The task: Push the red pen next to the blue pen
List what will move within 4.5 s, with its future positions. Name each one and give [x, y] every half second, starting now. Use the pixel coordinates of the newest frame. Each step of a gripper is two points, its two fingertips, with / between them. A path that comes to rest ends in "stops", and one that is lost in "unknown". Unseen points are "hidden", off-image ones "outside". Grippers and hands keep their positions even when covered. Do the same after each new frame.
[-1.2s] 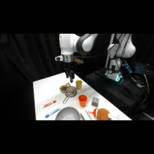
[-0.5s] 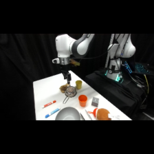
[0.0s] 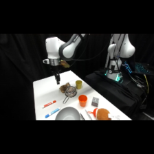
red marker pen: [49, 104] [49, 104] [49, 104] [49, 104] [49, 104] [49, 104] [50, 108] [50, 113] [51, 116] [51, 117]
blue marker pen: [53, 113] [53, 113] [53, 113] [53, 113] [53, 113] [53, 113] [53, 113] [53, 115] [53, 118] [53, 119]
gripper: [56, 79]/[58, 84] [49, 82]/[51, 87] [47, 86]/[48, 92] [48, 92]/[49, 98] [49, 94]/[51, 100] [49, 95]/[50, 101] [49, 99]/[51, 106] [49, 104]/[52, 110] [49, 104]/[53, 111] [47, 96]/[51, 103]

